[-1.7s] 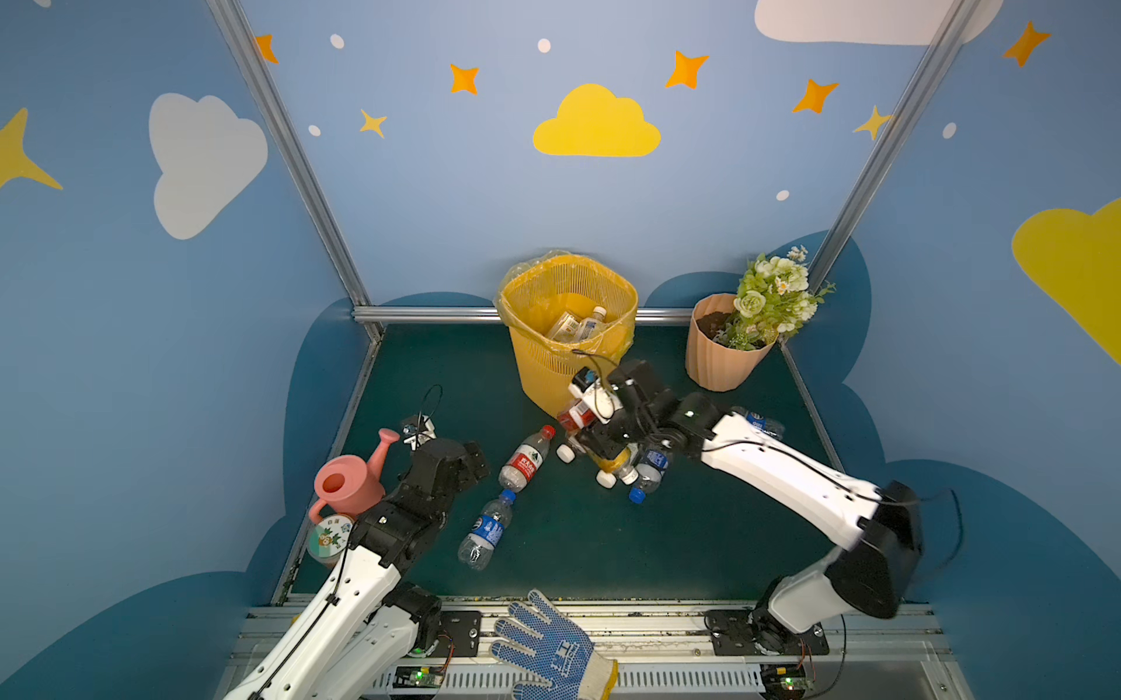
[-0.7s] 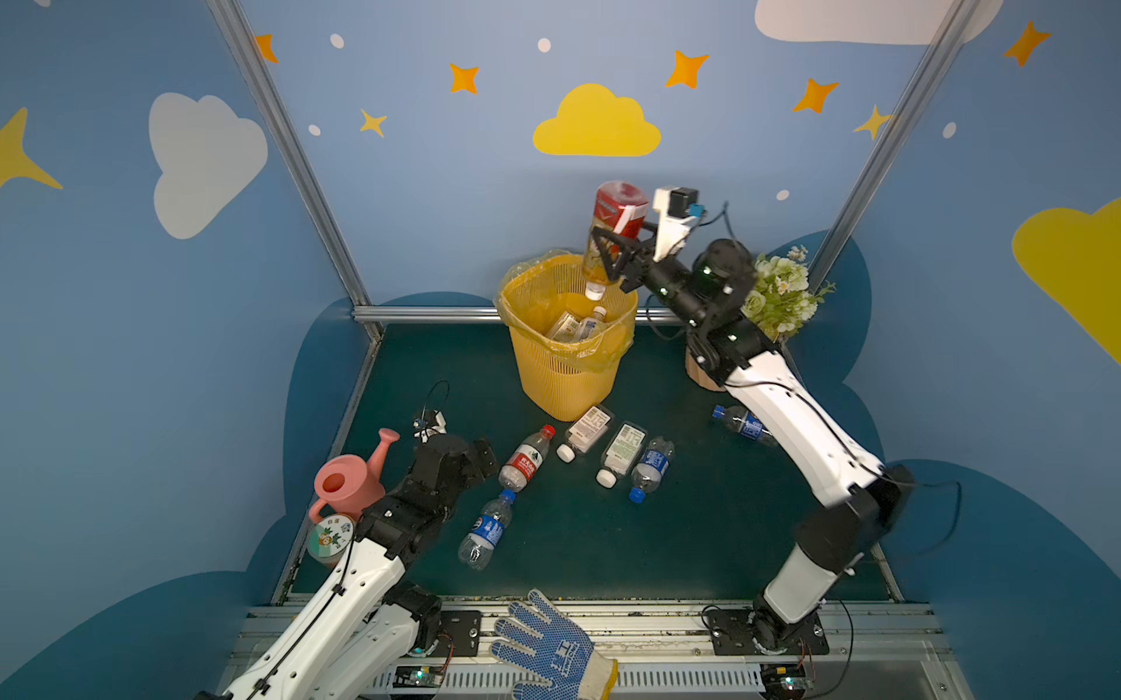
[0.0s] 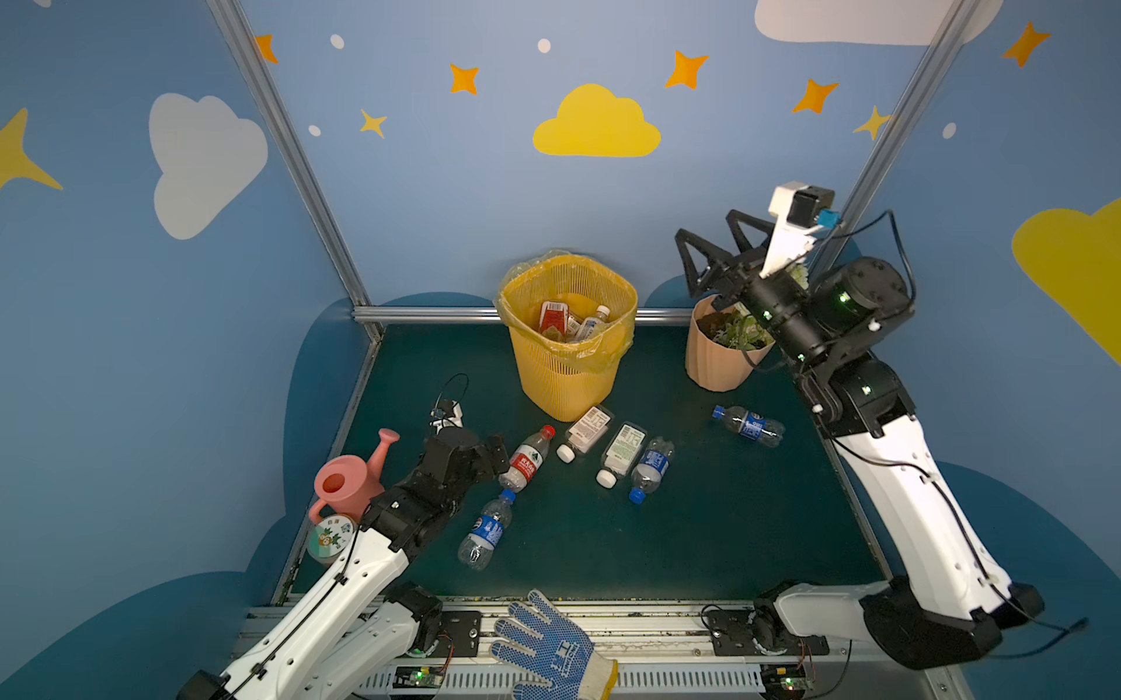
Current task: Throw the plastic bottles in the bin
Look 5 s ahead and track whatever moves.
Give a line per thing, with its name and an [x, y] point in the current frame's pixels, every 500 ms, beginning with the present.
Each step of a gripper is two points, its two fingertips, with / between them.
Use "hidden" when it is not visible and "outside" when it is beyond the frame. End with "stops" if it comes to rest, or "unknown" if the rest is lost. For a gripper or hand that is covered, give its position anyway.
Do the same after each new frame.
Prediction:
square bottle with green-white label: [620, 453] [620, 453] [620, 453] [620, 453] [620, 453] [620, 453] [620, 453] [629, 429] [620, 366] [581, 299] [568, 306]
left gripper: [480, 441]/[508, 455] [536, 442]/[562, 459] [584, 441]/[609, 460] [618, 439]/[645, 460] [616, 441]/[646, 460] [615, 441]/[643, 457] [615, 443]/[639, 453] [618, 422]/[644, 433] [603, 367]/[638, 377] [559, 305]/[607, 311] [541, 293]/[587, 295]
right gripper: [680, 233]/[730, 213] [698, 363]/[724, 339] [710, 434]/[725, 409] [717, 452]/[732, 429] [724, 455]/[739, 434] [725, 457]/[741, 436] [725, 457]/[741, 436] [725, 457]/[741, 436] [723, 455]/[739, 434] [720, 449]/[736, 428] [722, 445]/[740, 423]

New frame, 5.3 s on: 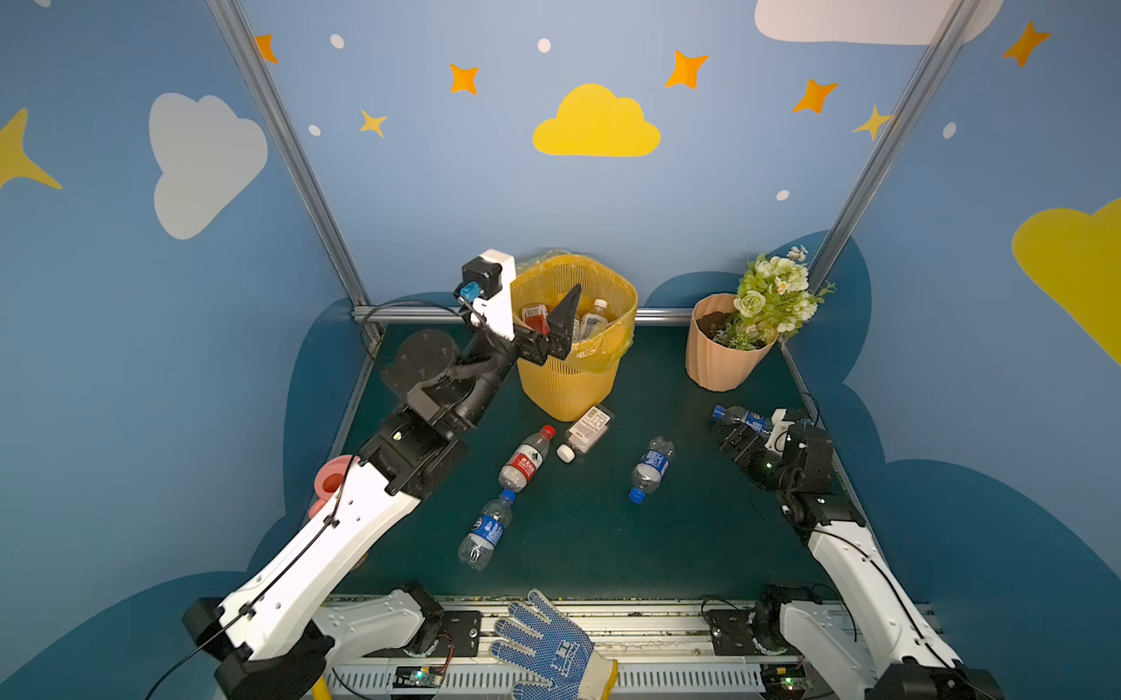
square bottle with pink-white label: [585, 432] [585, 432] [585, 432] hidden hidden hidden [595, 439] [600, 444] [589, 472] stops
left gripper: [522, 289]/[580, 285] [531, 389]/[567, 387] [562, 434]/[590, 448] [583, 439]/[611, 457] [585, 444]/[611, 466] [590, 448]/[618, 473] [590, 443]/[621, 465] [590, 442]/[616, 461] [580, 467]/[604, 486] [580, 466]/[612, 485] [578, 460]/[611, 476]

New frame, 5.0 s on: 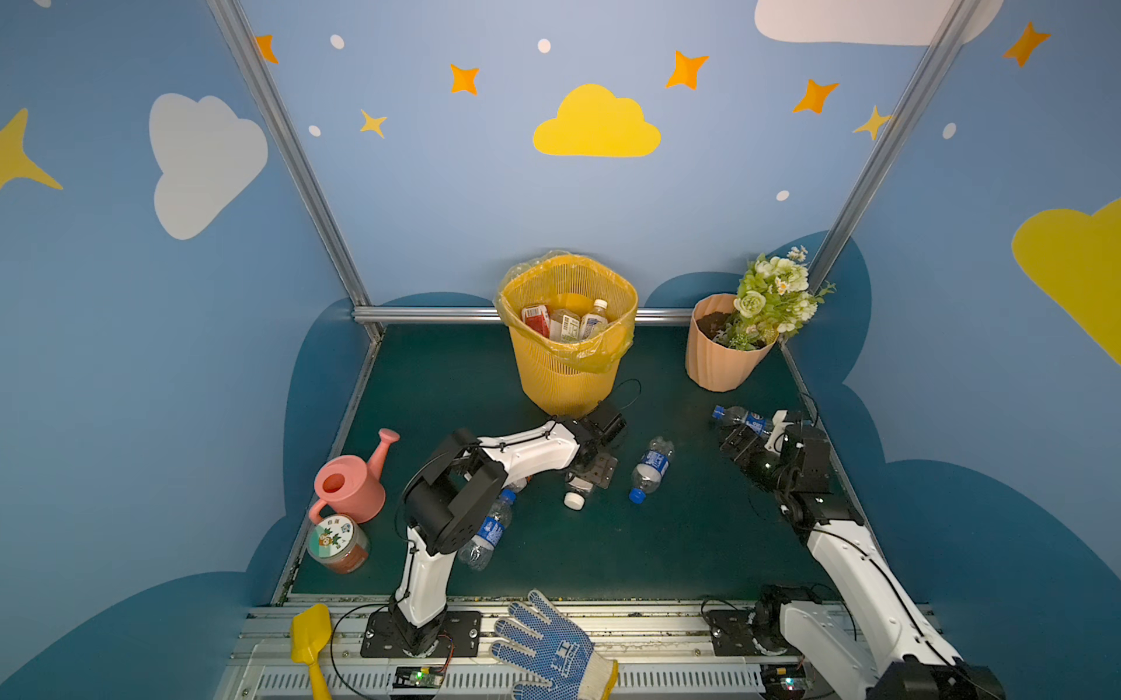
square bottle with pink-white label: [587, 476] [585, 467] [587, 393] [545, 289] [569, 317] [569, 329] stops
left gripper: [578, 460]/[611, 476] [575, 456]/[605, 468] [571, 389]/[606, 395] [524, 292]/[581, 292] [554, 294]/[601, 296] [483, 285]/[538, 278] [492, 374]/[529, 373] [483, 411]/[515, 416] [478, 429]/[506, 438] [473, 432]/[501, 443] [469, 437]/[497, 448]
right gripper: [720, 446]/[737, 423] [720, 446]/[737, 423] [716, 446]/[734, 424] [711, 450]/[729, 427] [716, 448]/[732, 425] [722, 441]/[737, 418] [718, 429]/[737, 408] [679, 440]/[695, 418] [651, 443]/[670, 428] [645, 449]/[668, 447] [643, 452]/[666, 455]

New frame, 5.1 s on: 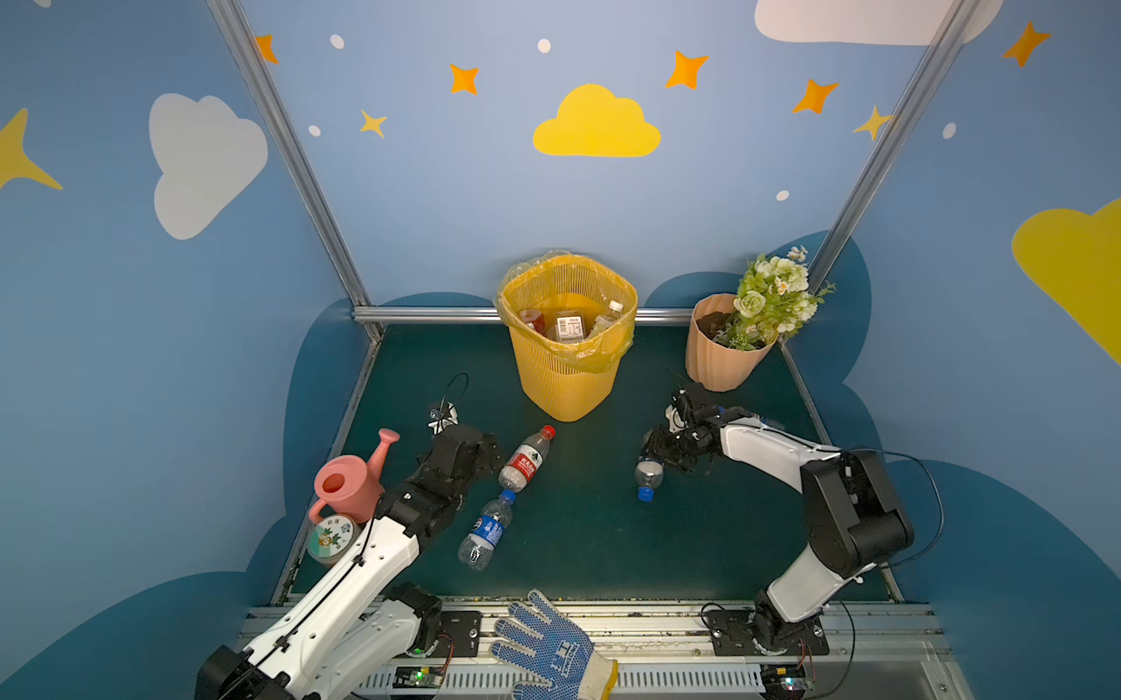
small blue-capped bottle: [652, 466] [671, 385] [649, 310] [566, 315] [545, 327] stops
clear red-capped bottle: [527, 459] [527, 459] [527, 459] [527, 459] [527, 459] [527, 459] [528, 459] [529, 453] [521, 436] [488, 378] [503, 292]
left gripper: [468, 437]/[496, 450] [468, 439]/[496, 452] [478, 439]/[505, 452] [488, 439]/[514, 453] [502, 439]/[530, 453] [519, 444]/[547, 459] [520, 450]/[546, 465] [519, 448]/[541, 458] [508, 436]/[534, 442] [472, 386]/[504, 386] [480, 296]/[521, 293]
right gripper: [643, 452]/[666, 455] [664, 376]/[688, 369] [648, 286]/[678, 285] [601, 266]/[631, 261] [679, 279]/[714, 276] [699, 373]/[724, 364] [713, 402]/[727, 379] [718, 406]/[733, 380] [720, 408]/[736, 382] [719, 412]/[737, 385] [725, 417]/[744, 391]

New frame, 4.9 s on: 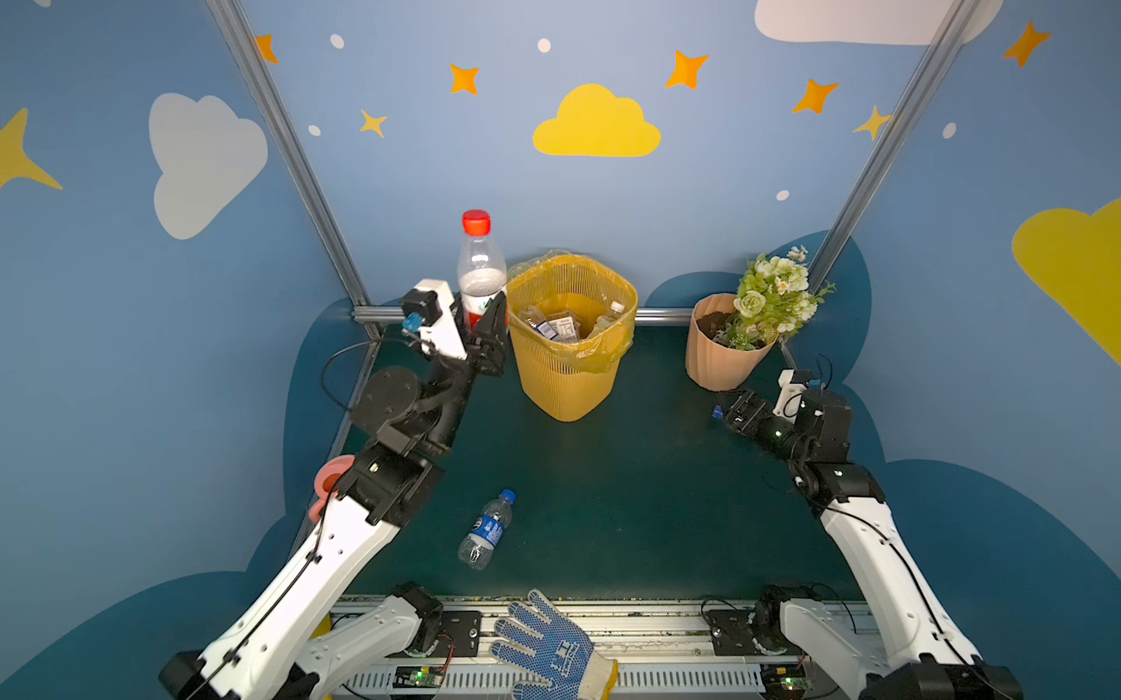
clear red-capped bottle: [483, 289] [582, 303] [589, 310] stops
left gripper: [461, 297]/[503, 294] [555, 289]/[594, 290] [508, 308]/[549, 304] [478, 359]/[515, 355] [464, 386]/[500, 382] [454, 406]/[489, 402] [450, 408]/[485, 404] stops
right gripper: [723, 416]/[743, 390] [730, 420]/[751, 395] [757, 430]/[775, 406] [767, 440]/[783, 414] [762, 443]/[774, 410] [757, 444]/[765, 404] [758, 440]/[762, 401] [752, 433]/[752, 399] [750, 434]/[743, 403] [754, 433]/[745, 404] [761, 434]/[748, 410]

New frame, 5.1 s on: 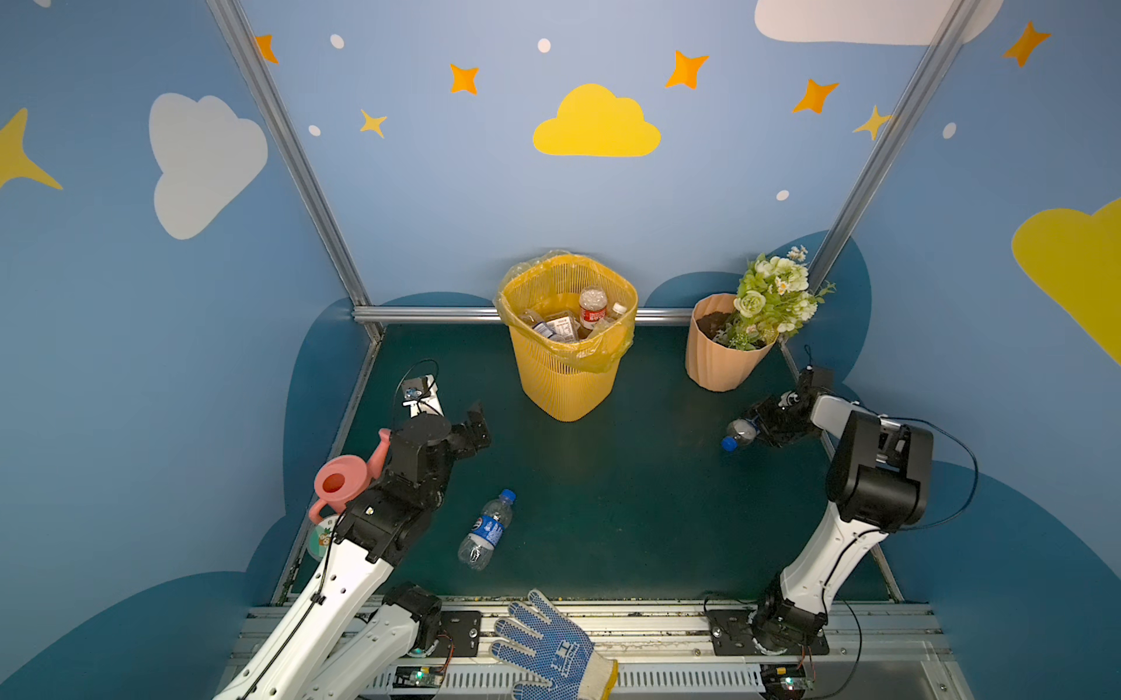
blue-capped Pepsi bottle: [750, 425] [777, 373] [711, 285] [625, 270] [566, 320] stops
blue-labelled water bottle: [487, 530] [487, 530] [487, 530] [487, 530] [487, 530] [487, 530] [490, 532] [500, 524] [485, 435] [505, 338] [559, 304]
left gripper: [445, 409]/[480, 406] [450, 418]/[482, 422] [455, 428]/[486, 436] [460, 438]/[490, 448] [466, 448]/[496, 460] [496, 497]/[527, 511] [485, 521]/[522, 532] [487, 520]/[517, 527] [467, 442]/[501, 439] [485, 337]/[525, 334] [543, 296]/[583, 297]
right gripper: [762, 434]/[748, 411] [777, 383]/[777, 357] [702, 276]/[723, 264] [668, 239]/[701, 236] [702, 273]/[737, 271] [711, 366]/[741, 359] [722, 369]/[751, 362] [730, 373]/[760, 366] [738, 380]/[768, 370] [749, 388]/[777, 372] [758, 395]/[785, 373]

